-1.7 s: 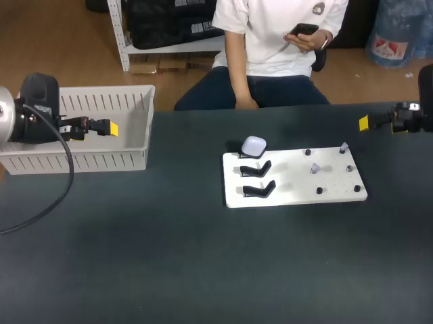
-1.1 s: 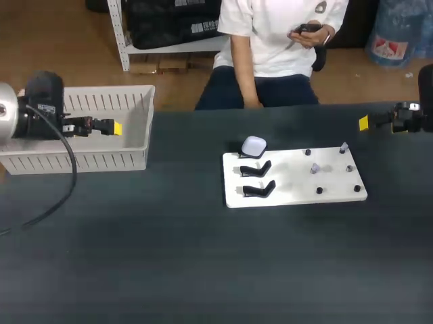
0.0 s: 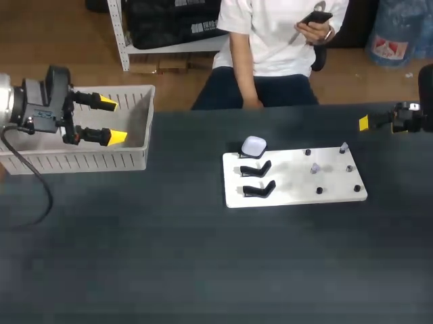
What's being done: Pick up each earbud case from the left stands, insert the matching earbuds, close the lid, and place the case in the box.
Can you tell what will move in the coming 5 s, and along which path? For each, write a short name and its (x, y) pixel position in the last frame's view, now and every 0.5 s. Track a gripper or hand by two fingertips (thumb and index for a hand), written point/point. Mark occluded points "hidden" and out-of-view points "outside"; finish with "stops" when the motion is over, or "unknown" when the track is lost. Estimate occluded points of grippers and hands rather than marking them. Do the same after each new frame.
robot's left gripper: (116, 107)/(124, 135) (143, 107)/(146, 137) (189, 122)/(193, 151) (206, 123)/(211, 151) (226, 128)/(229, 156) (240, 130)/(245, 154) (247, 133)/(252, 157) (252, 138)/(257, 158) (253, 142)/(257, 157) (255, 144)/(257, 155) (255, 147)/(256, 153)

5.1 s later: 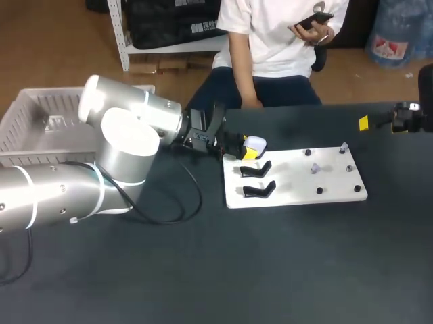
lavender earbud case: (254, 146) (250, 134) (259, 129) (269, 124) (271, 122) (270, 120) (263, 115) (255, 114) stops
black smartphone: (313, 22) (313, 30) (315, 26) (318, 23) (318, 23) (318, 24) (318, 24) (317, 23) (317, 22) (309, 32) (310, 26)
hand on the right: (323, 19)/(312, 22) (321, 26)/(306, 30) (326, 24)/(308, 27) (331, 22)/(309, 23) (332, 23)/(310, 24) (332, 24)/(310, 24) (331, 24)/(309, 24) (330, 23)/(309, 24) (330, 22)/(308, 23) (321, 20)/(304, 37) (322, 15)/(306, 31)
robot's left gripper: (255, 147)/(256, 153) (251, 136)/(252, 142) (258, 125)/(260, 132) (270, 124)/(271, 132) (272, 122)/(274, 130) (273, 125)/(274, 133) (267, 119)/(268, 126) (259, 117)/(260, 124) stops
robot's right gripper: (363, 127)/(393, 129) (363, 127)/(393, 129) (345, 127)/(375, 127) (295, 127)/(325, 125) (281, 128)/(310, 126) (281, 123)/(309, 122) (301, 120)/(331, 117) (322, 132)/(355, 124) (335, 147)/(369, 135) (339, 159)/(371, 140) (341, 151)/(356, 142)

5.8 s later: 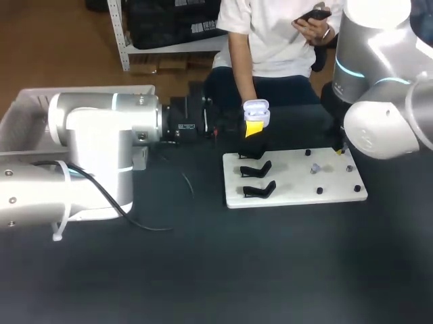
lavender earbud: (344, 147) (345, 145) (346, 140) (339, 126) (322, 119) (312, 112) (309, 111) (299, 106) (291, 103) (283, 103) (275, 103)
robot's right gripper: (340, 153)/(353, 146) (342, 152)/(351, 147) (344, 143)/(350, 141) (339, 130)/(346, 127) (318, 123)/(325, 120) (309, 118)/(316, 114) (305, 113)/(313, 111) (298, 110)/(306, 111) (291, 106)/(299, 106) (292, 107)/(301, 107) (274, 106)/(282, 106)

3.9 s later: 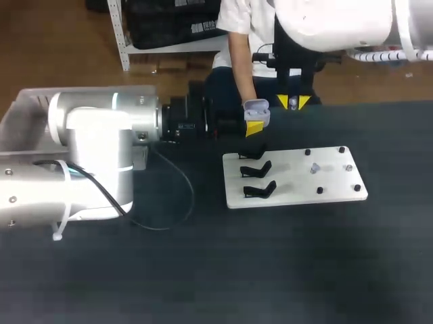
lavender earbud: (293, 103) (285, 103) (277, 103) (273, 104) (271, 105) (269, 107) (268, 107) (267, 107) stops
robot's right gripper: (291, 106)/(300, 106) (292, 107)/(301, 107) (277, 106)/(285, 106) (268, 105)/(277, 105) (269, 109)/(277, 110) (268, 110)/(276, 110) (267, 109)/(275, 110) (267, 109)/(275, 110) stops

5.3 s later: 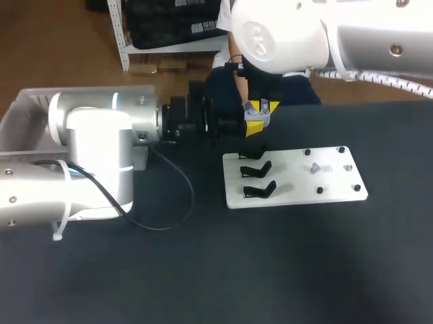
robot's right gripper: (264, 110)/(272, 111) (264, 113)/(271, 113) (263, 113)/(271, 114) (259, 112)/(273, 113) (273, 111)/(291, 110) (289, 135)/(329, 133) (300, 138)/(348, 135) (310, 138)/(358, 142) (321, 158)/(365, 169) (303, 161)/(343, 174) (299, 163)/(336, 178)

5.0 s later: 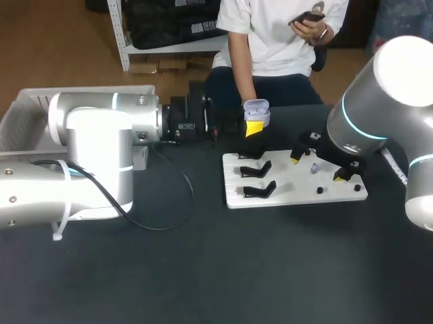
lavender earbud: (315, 168) (315, 168) (315, 168) (315, 169) (315, 169) (316, 168) (322, 164) (321, 152) (304, 129) (287, 106) (266, 104)
robot's right gripper: (299, 163)/(336, 178) (306, 166)/(329, 177) (311, 168)/(326, 175) (312, 169)/(324, 174) (315, 170)/(322, 173) (314, 167)/(320, 169) (324, 161)/(331, 161) (332, 160)/(339, 158) (322, 135)/(328, 133) (293, 102)/(300, 100) (266, 101)/(272, 98)

